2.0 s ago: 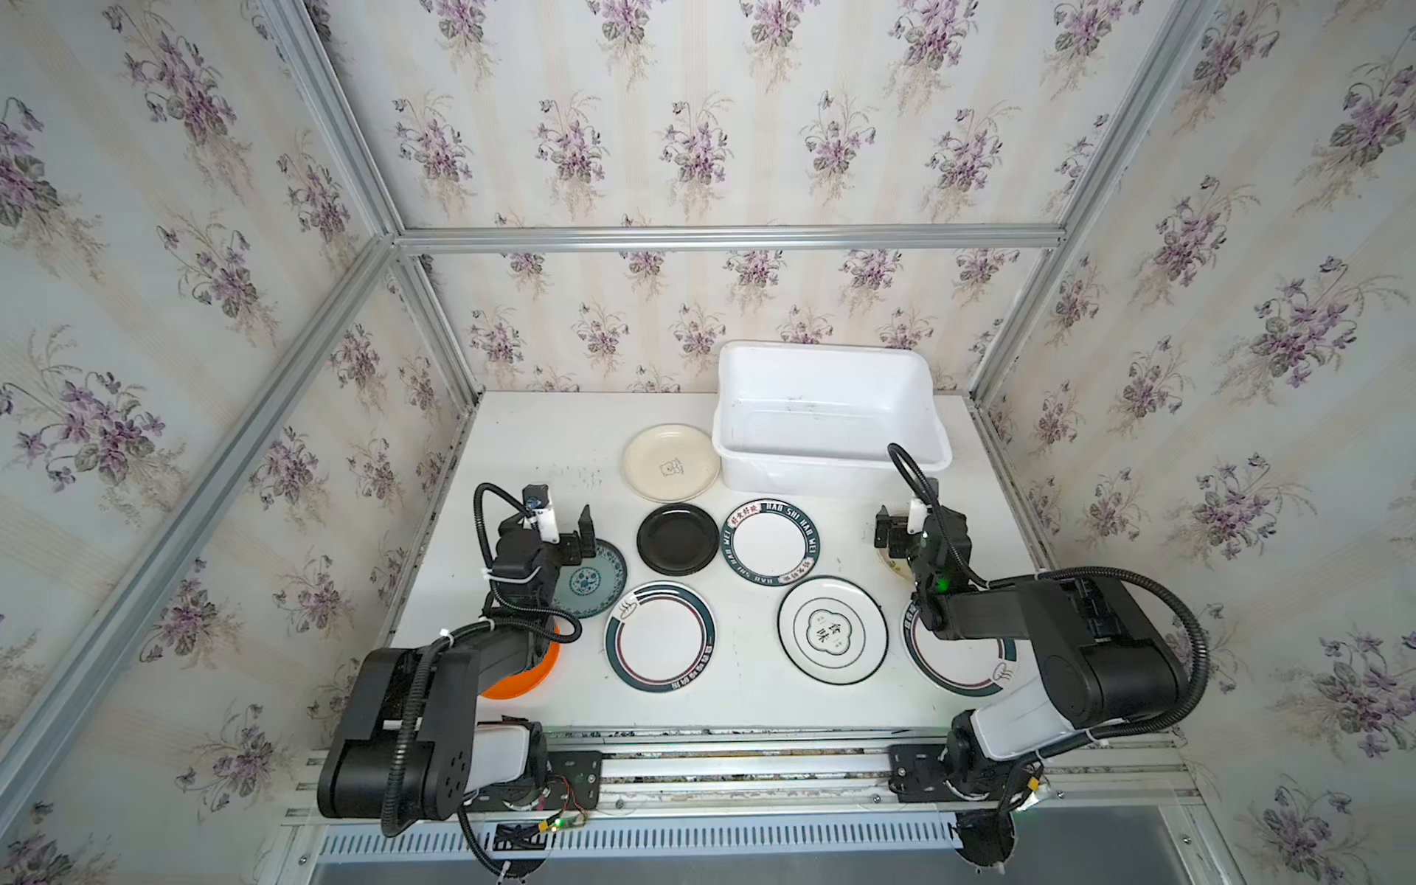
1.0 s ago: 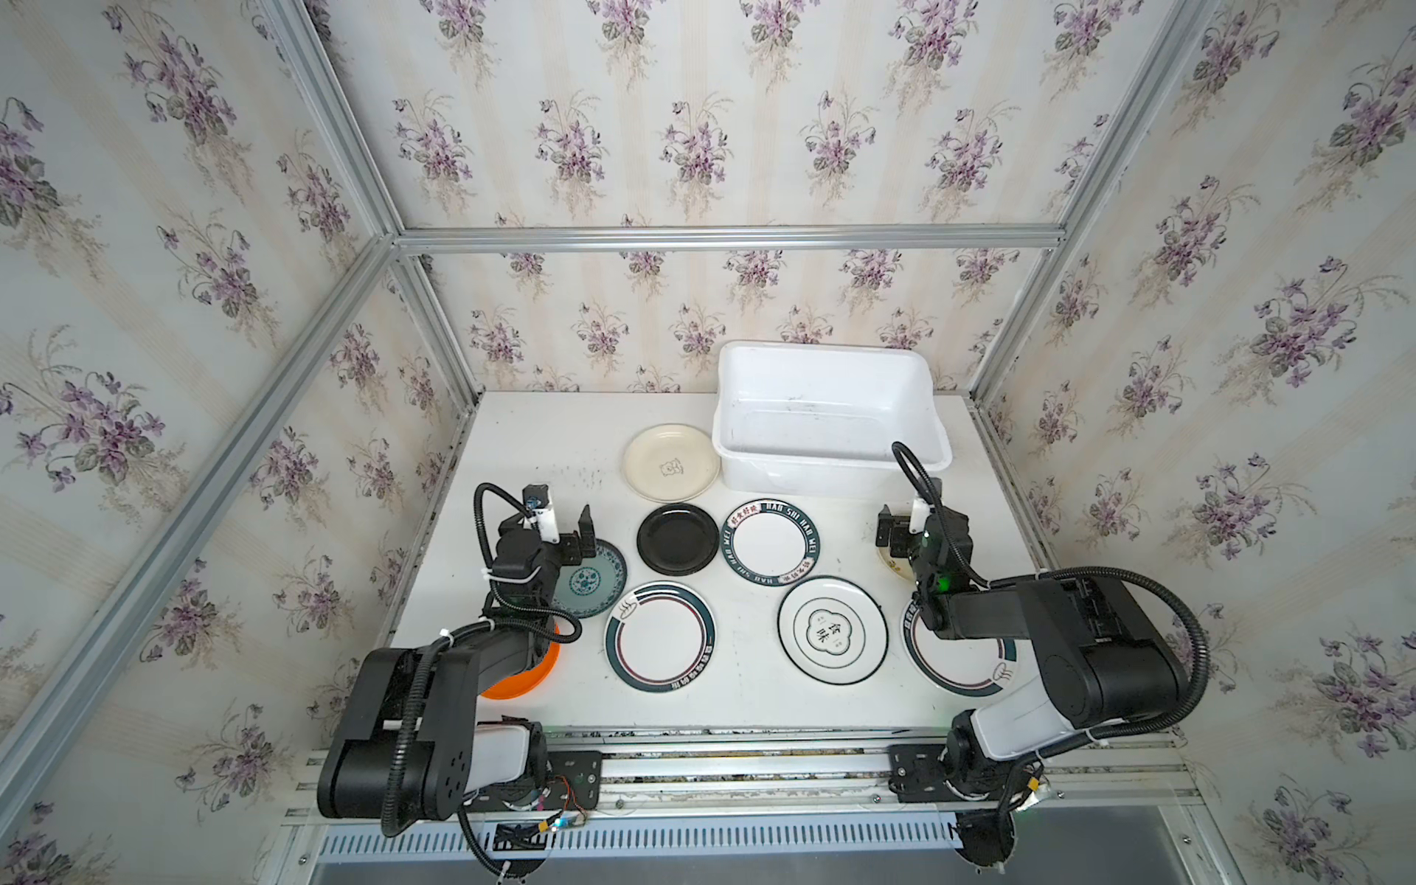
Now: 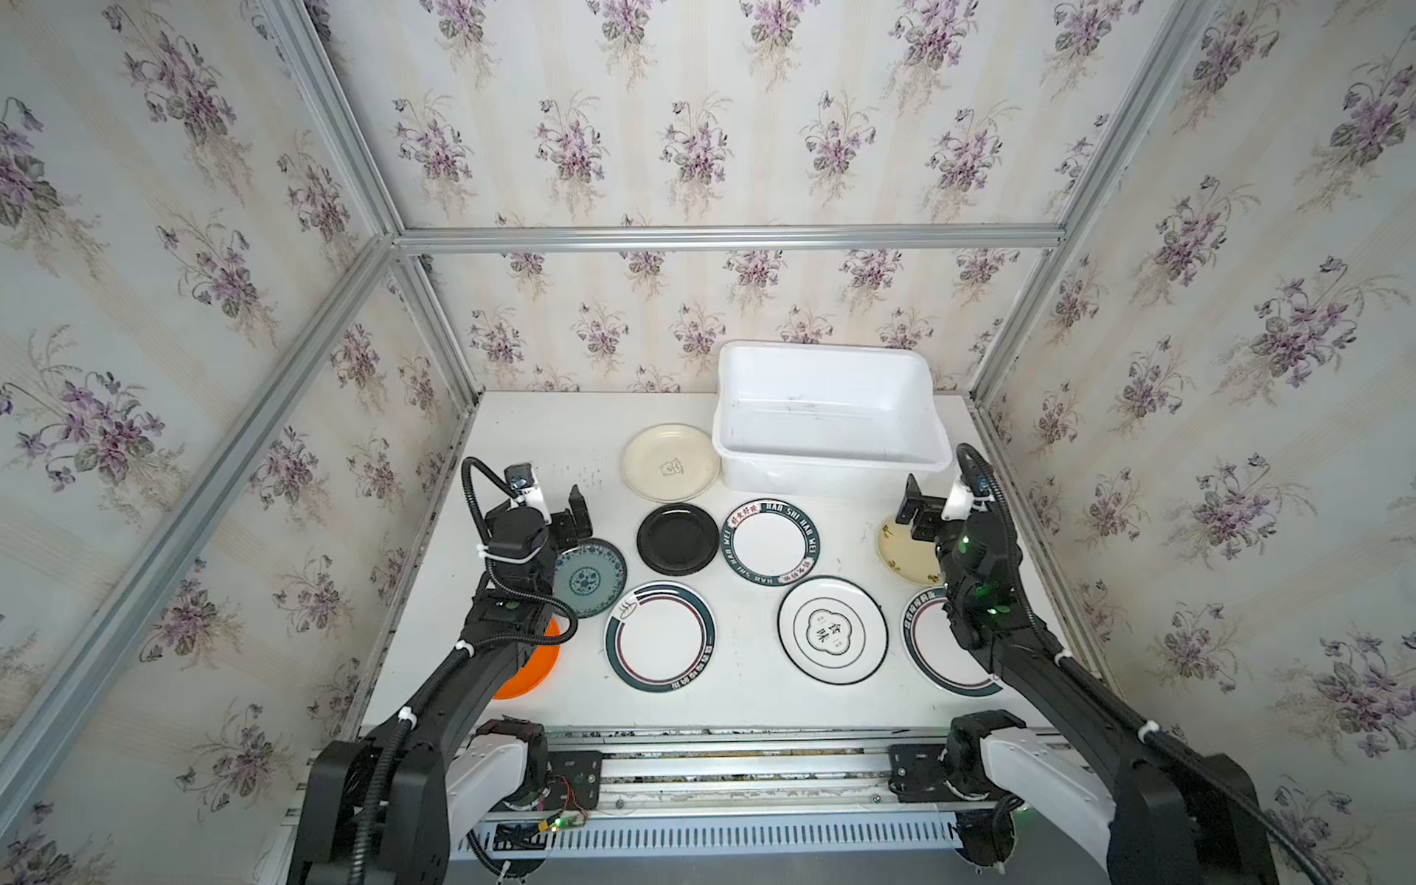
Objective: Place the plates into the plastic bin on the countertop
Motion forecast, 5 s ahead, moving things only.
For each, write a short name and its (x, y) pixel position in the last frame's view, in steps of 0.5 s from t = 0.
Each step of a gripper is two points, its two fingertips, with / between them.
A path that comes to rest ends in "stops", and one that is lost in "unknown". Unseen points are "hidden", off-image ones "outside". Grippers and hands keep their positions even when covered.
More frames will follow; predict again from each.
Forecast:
white plate with thin black rim: (832, 631) (832, 631) (832, 631) (832, 631) (832, 631) (832, 631) (821, 626) (816, 616) (835, 607) (830, 579) (819, 522)
left gripper: (529, 489)/(575, 485) (580, 487)/(626, 489) (635, 507)/(675, 518) (645, 514)/(684, 527) (656, 522)/(694, 537) (657, 522)/(695, 538) (659, 522)/(695, 538) (667, 524)/(702, 542) (670, 524)/(703, 544) (677, 520)/(708, 544) (683, 518)/(714, 542)
right gripper: (912, 473)/(958, 476) (889, 524)/(929, 520) (865, 573)/(887, 553) (862, 599)/(882, 578) (859, 627)/(877, 604) (857, 639)/(873, 618) (859, 642)/(872, 628) (858, 631)/(866, 624) (877, 622)/(884, 616) (874, 593)/(881, 586) (868, 535)/(872, 528)

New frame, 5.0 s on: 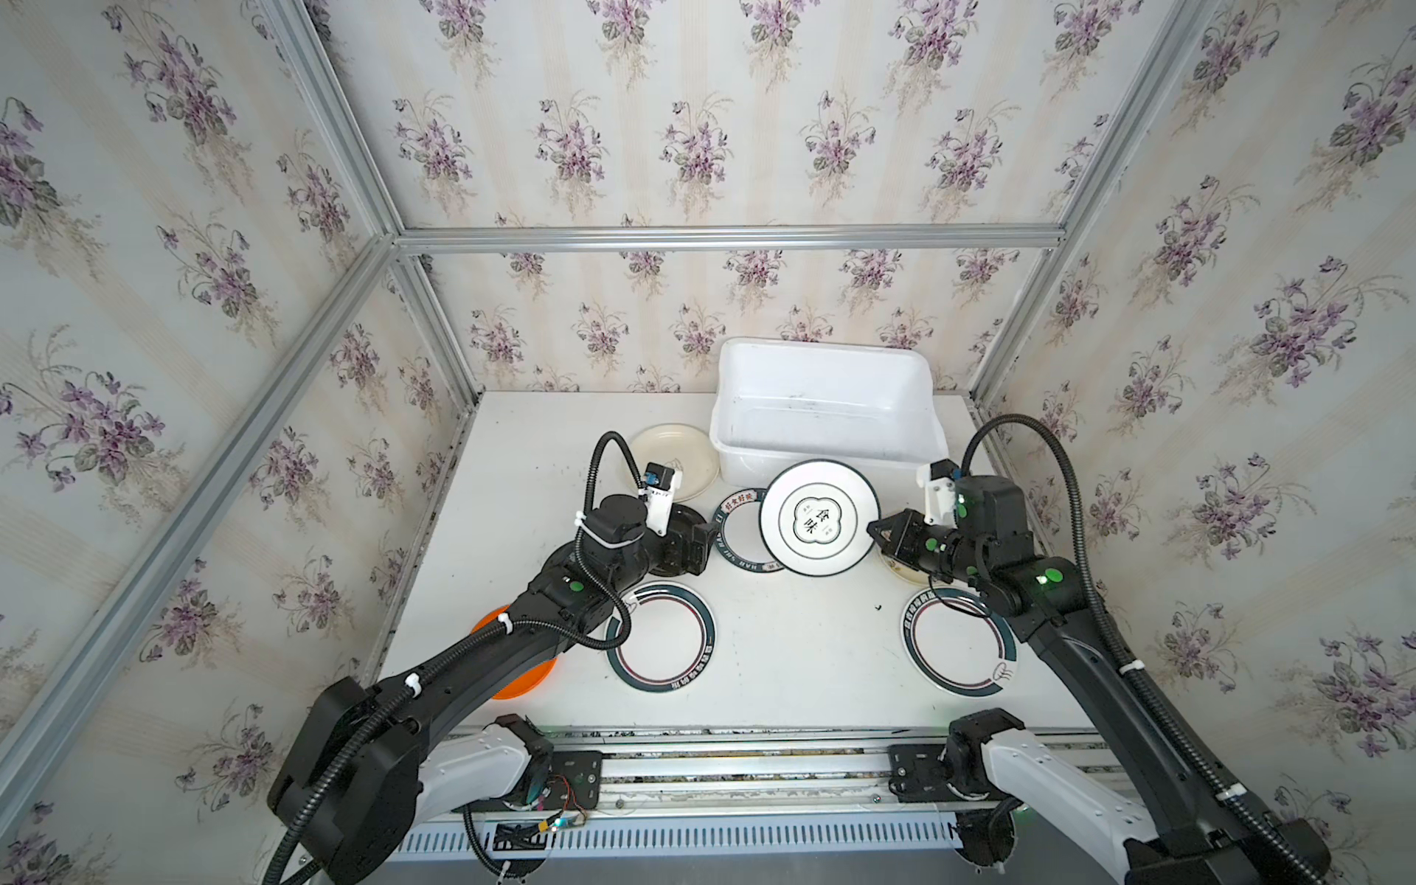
white plate with thin black rim: (819, 518) (795, 450) (791, 403) (783, 403) (776, 420) (773, 434) stops
right gripper: (867, 531)/(872, 524) (842, 461)/(847, 455) (830, 414)/(836, 406) (815, 405)/(818, 396) (803, 414)/(806, 405) (800, 427)/(804, 417) (797, 429)/(802, 411) (803, 420)/(807, 391) (825, 415)/(828, 378) (865, 447)/(871, 407) (920, 522)/(935, 483)

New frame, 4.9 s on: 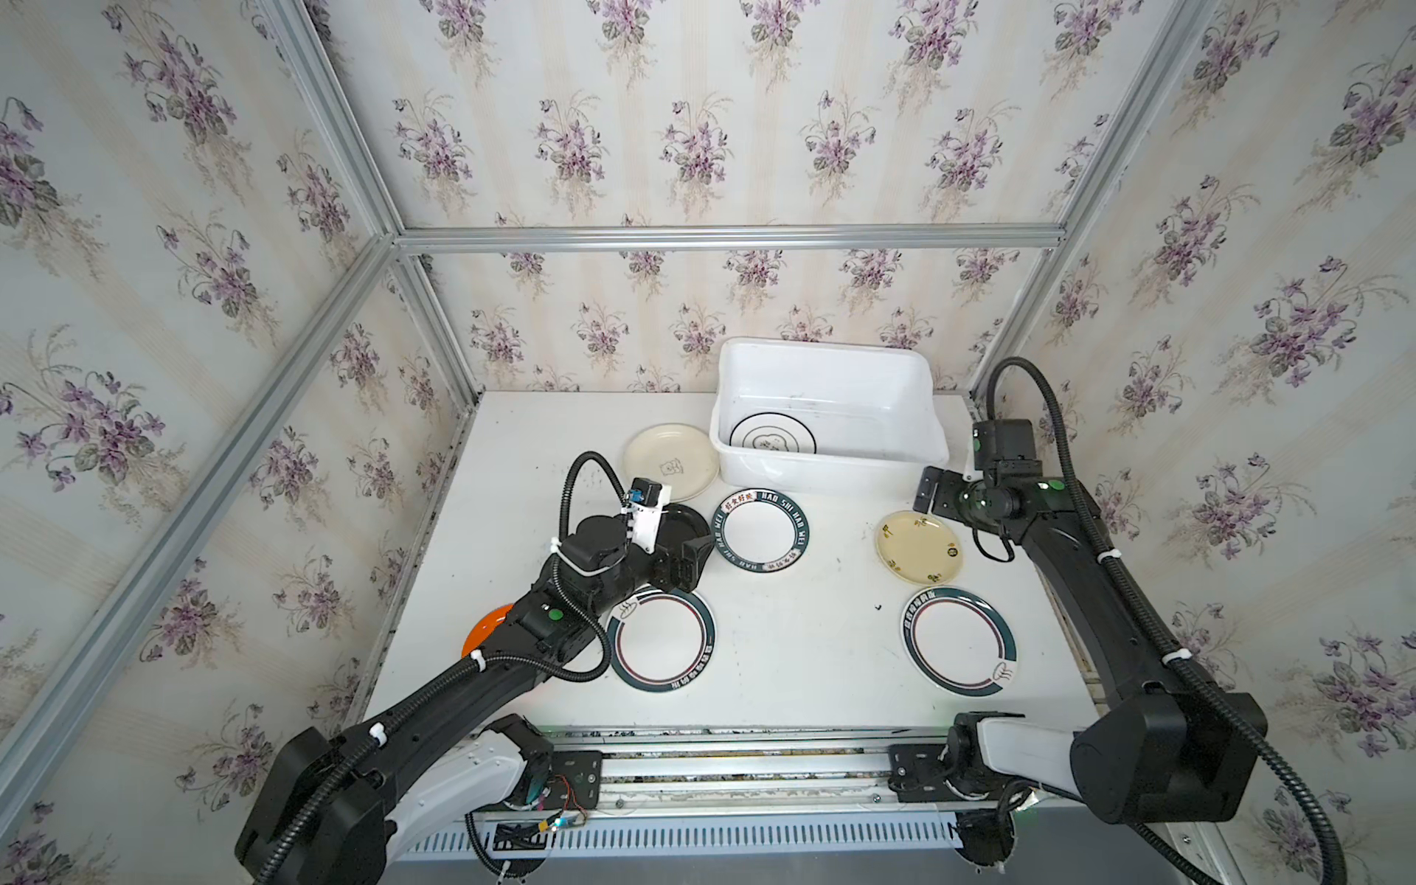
left gripper: (693, 527)/(717, 540) (699, 527)/(723, 540) (699, 524)/(723, 538) (704, 514)/(731, 522) (703, 504)/(734, 513) (700, 497)/(739, 512) (702, 503)/(737, 517) (704, 508)/(737, 521) stops
right gripper: (914, 509)/(927, 469) (936, 558)/(956, 522) (942, 584)/(965, 551) (950, 589)/(972, 558) (949, 593)/(972, 562) (938, 594)/(965, 565) (929, 597)/(957, 569) (906, 605)/(932, 574) (891, 614)/(909, 579) (889, 610)/(903, 574) (884, 605)/(897, 569)

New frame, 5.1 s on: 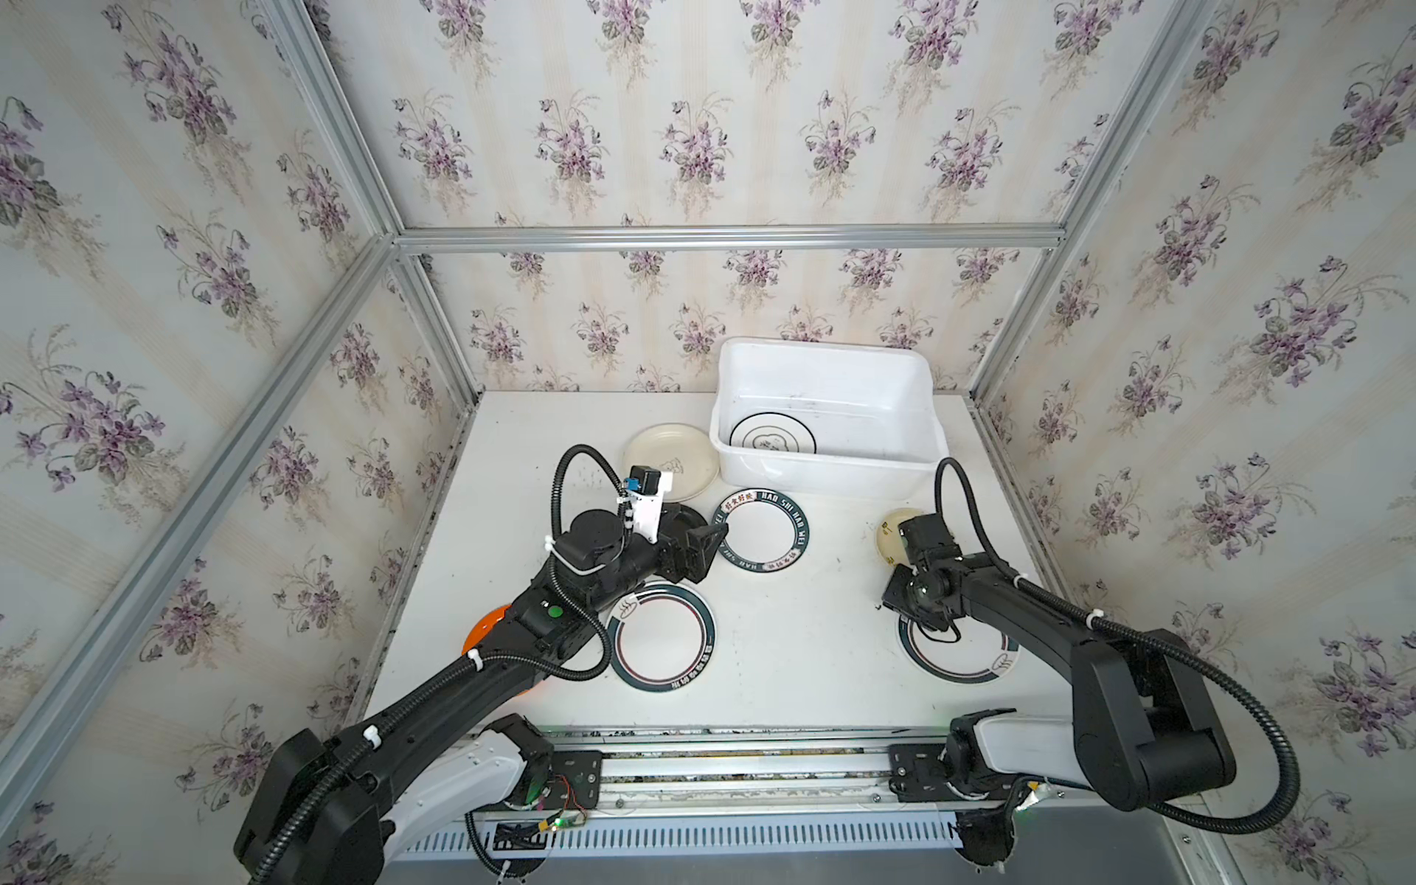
white plate with green and red rim: (958, 628) (960, 633) (969, 643) (966, 637) (955, 636) (938, 632) (937, 642) (936, 651) stops
right gripper: (883, 604)/(896, 569) (874, 606)/(892, 571) (869, 610)/(888, 574) (864, 603)/(882, 568) (856, 596)/(876, 561) (845, 590)/(867, 557) (877, 583)/(901, 549) (908, 577)/(934, 542) (927, 577)/(952, 541) (927, 587)/(948, 550) (922, 593)/(939, 555)

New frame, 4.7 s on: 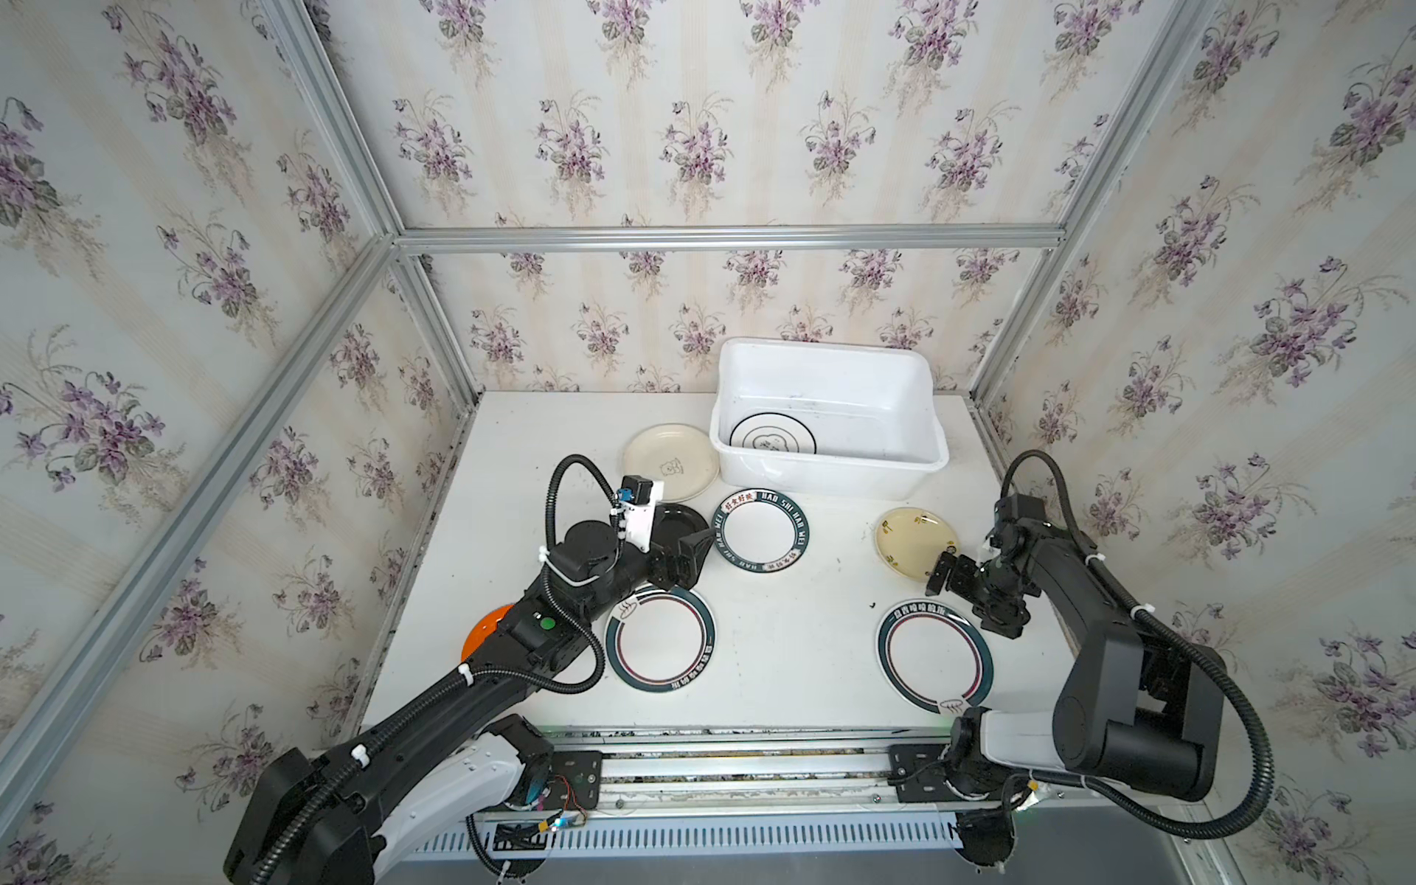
white plate with green and red rim: (936, 657) (937, 656) (945, 657) (950, 658) (948, 639) stops
left gripper: (688, 520)/(717, 531) (687, 522)/(714, 534) (686, 522)/(712, 535) (686, 522)/(712, 535) (686, 522)/(712, 535) (686, 522)/(711, 535) (708, 538)/(733, 548) (740, 561)/(767, 565) (743, 551)/(777, 555) stops
right gripper: (927, 591)/(947, 553) (919, 594)/(934, 556) (907, 596)/(920, 560) (887, 595)/(902, 559) (859, 585)/(876, 549) (837, 580)/(857, 546) (874, 583)/(896, 549) (940, 590)/(963, 555) (958, 604)/(982, 571) stops

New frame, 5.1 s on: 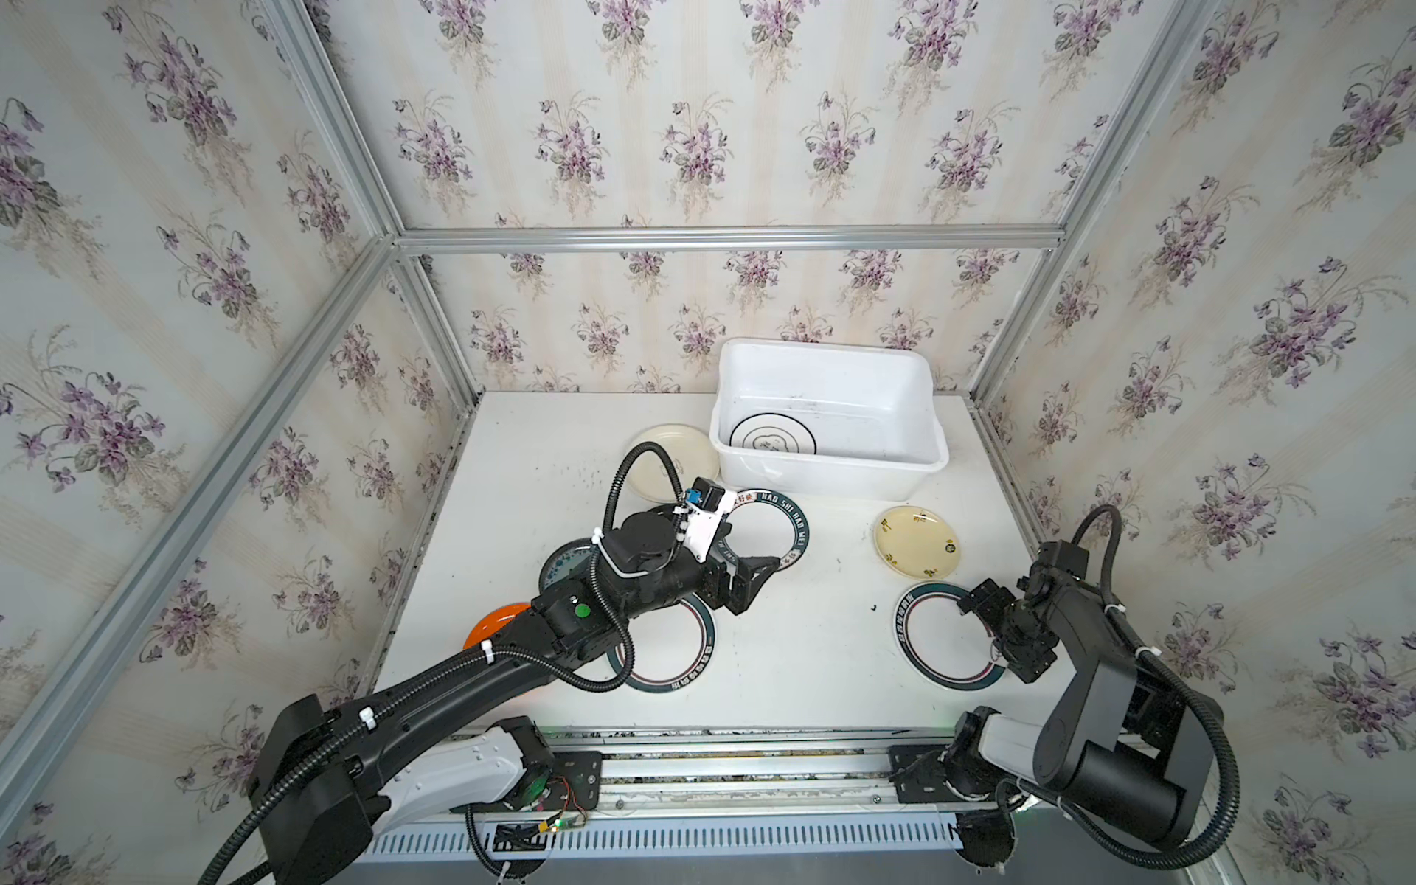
white plate with green and red rim: (951, 635) (936, 631) (917, 626) (895, 623) (877, 620) (866, 606) (858, 593) (865, 590) (871, 579) (869, 538) (856, 500)
right gripper: (960, 608)/(987, 580) (960, 617)/(987, 589) (954, 613)/(982, 587) (933, 612)/(962, 586) (910, 619)/(941, 591) (902, 622)/(926, 601) (896, 622)/(912, 609) (903, 613)/(915, 603) (912, 596)/(920, 588) (912, 556)/(920, 547) (900, 514)/(909, 505)

